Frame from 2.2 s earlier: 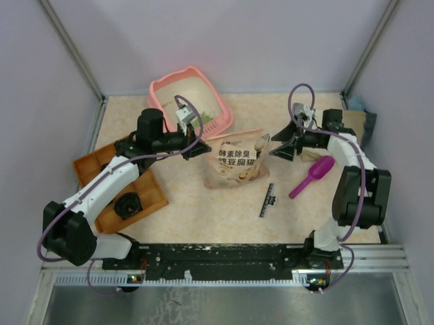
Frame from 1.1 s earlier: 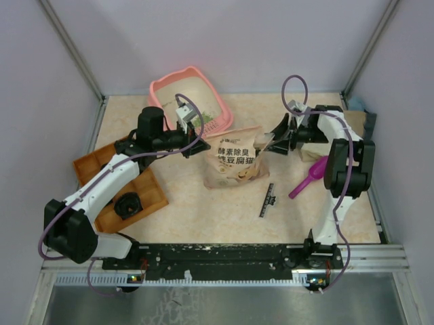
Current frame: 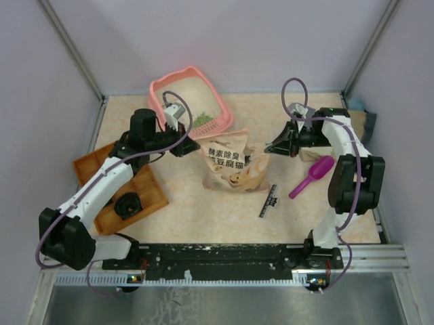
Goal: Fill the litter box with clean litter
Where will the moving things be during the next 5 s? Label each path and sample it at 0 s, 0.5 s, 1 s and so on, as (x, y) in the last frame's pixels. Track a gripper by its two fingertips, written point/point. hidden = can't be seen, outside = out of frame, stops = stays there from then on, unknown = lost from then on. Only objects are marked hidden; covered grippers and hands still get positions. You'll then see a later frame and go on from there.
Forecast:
robot's left gripper: (199, 146)/(199, 146) (197, 152)/(197, 152) (200, 157)/(200, 157) (200, 158)/(200, 158) (198, 155)/(198, 155) (197, 154)/(197, 154) (197, 152)/(197, 152) (197, 153)/(197, 153) (197, 152)/(197, 152) (196, 152)/(196, 152) (193, 150)/(193, 150)
robot's right gripper: (265, 150)/(265, 150) (265, 134)/(265, 134) (271, 106)/(271, 106) (285, 75)/(311, 53) (278, 128)/(296, 123) (264, 147)/(273, 139) (262, 151)/(269, 143) (262, 148)/(266, 143) (260, 150)/(265, 144) (263, 146)/(263, 146) (269, 152)/(269, 152)

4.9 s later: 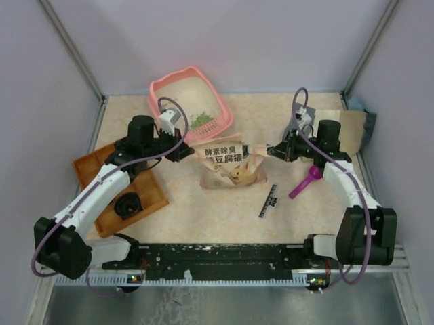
peach cat litter bag: (231, 163) (231, 163) (232, 169) (232, 173) (233, 171) (234, 172) (234, 174) (233, 175) (231, 174) (226, 171) (227, 169)
robot's left gripper: (193, 150)/(193, 150) (196, 152)/(196, 152) (199, 140)/(200, 140) (198, 145)/(205, 153) (206, 144)/(210, 151) (209, 142)/(209, 142) (209, 139)/(213, 148) (212, 146)/(212, 146) (212, 145)/(212, 145) (207, 139)/(207, 139) (194, 123)/(197, 123)
robot's right gripper: (268, 152)/(269, 152) (268, 155)/(269, 155) (262, 174)/(262, 174) (259, 178)/(259, 178) (260, 180)/(260, 180) (265, 179)/(266, 178) (265, 180)/(265, 180) (265, 176)/(274, 170) (251, 170)/(260, 159) (243, 175)/(249, 165) (240, 170)/(240, 170)

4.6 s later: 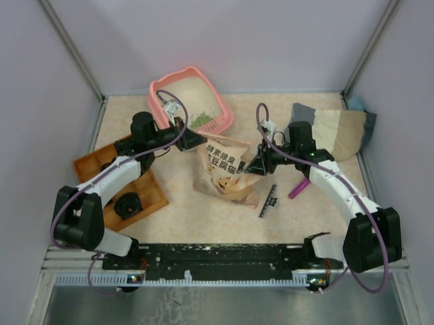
robot's left gripper: (206, 137)/(206, 137) (185, 114)/(192, 114) (184, 145)/(194, 145) (203, 174)/(212, 176) (198, 170)/(207, 172) (200, 171)/(207, 172) (199, 185)/(202, 185) (190, 163)/(195, 162) (230, 182)/(235, 185) (236, 196)/(241, 200) (223, 198)/(229, 201)
robot's right gripper: (244, 170)/(246, 167) (240, 171)/(240, 171) (237, 172)/(239, 172) (247, 168)/(247, 168) (239, 167)/(239, 168) (229, 169)/(229, 169) (239, 169)/(239, 169) (241, 169)/(242, 169) (259, 149)/(272, 150) (250, 150)/(256, 150) (250, 135)/(250, 135)

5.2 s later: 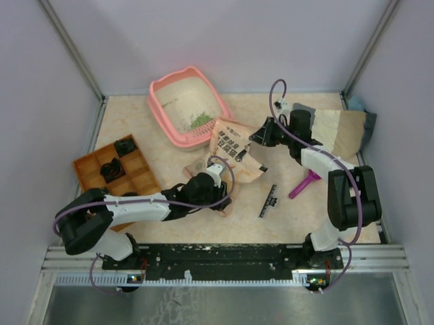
robot's left gripper: (223, 198)/(229, 201) (223, 197)/(230, 200) (222, 197)/(229, 200) (221, 198)/(228, 200) (215, 194)/(222, 197) (199, 168)/(208, 167) (198, 165)/(209, 165) (206, 133)/(218, 137) (216, 128)/(226, 133) (222, 130)/(222, 130) (218, 96)/(218, 96)
robot's right gripper: (250, 137)/(252, 137) (248, 143)/(259, 144) (238, 153)/(252, 155) (236, 153)/(244, 156) (237, 149)/(237, 149) (236, 149)/(236, 149) (238, 156)/(239, 157) (246, 147)/(253, 150) (251, 173)/(262, 177) (242, 170)/(248, 170) (249, 154)/(249, 153)

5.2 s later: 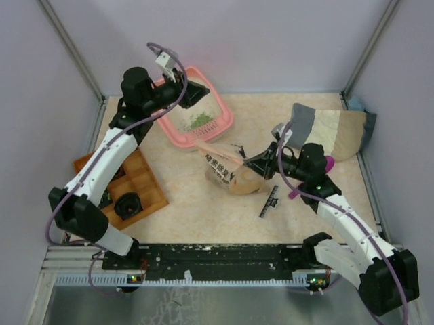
peach cat litter bag: (233, 169) (231, 177) (232, 179) (235, 179) (238, 174) (236, 169) (234, 167) stops
robot's left gripper: (205, 87)/(208, 89) (206, 155)/(210, 167) (218, 165)/(216, 183) (219, 178)/(219, 178) (219, 154)/(219, 154) (213, 148)/(213, 148) (214, 139)/(214, 139) (210, 142)/(210, 142) stops
robot's right gripper: (243, 162)/(244, 161) (242, 180)/(242, 180) (244, 180)/(244, 179) (248, 179)/(248, 179) (261, 165)/(261, 164) (267, 163)/(268, 163) (267, 155)/(268, 154) (266, 157)/(274, 152) (239, 151)/(248, 137) (227, 161)/(233, 150) (227, 163)/(227, 162)

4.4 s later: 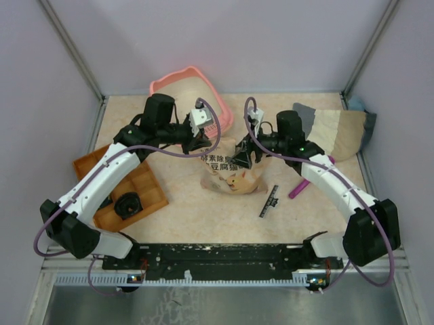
robot's left gripper: (211, 143)/(211, 143) (209, 145)/(209, 145) (202, 130)/(207, 137) (184, 138)/(192, 146) (191, 151)/(196, 162) (199, 151)/(202, 163) (206, 157)/(206, 159) (205, 165)/(205, 165) (204, 166)/(204, 166) stops
robot's right gripper: (228, 161)/(234, 149) (227, 162)/(227, 162) (233, 165)/(233, 165) (236, 161)/(236, 161) (236, 161)/(236, 161) (237, 160)/(237, 159) (237, 159)/(237, 159) (242, 164)/(242, 164) (237, 162)/(241, 160) (231, 161)/(233, 158) (235, 154)/(235, 154)

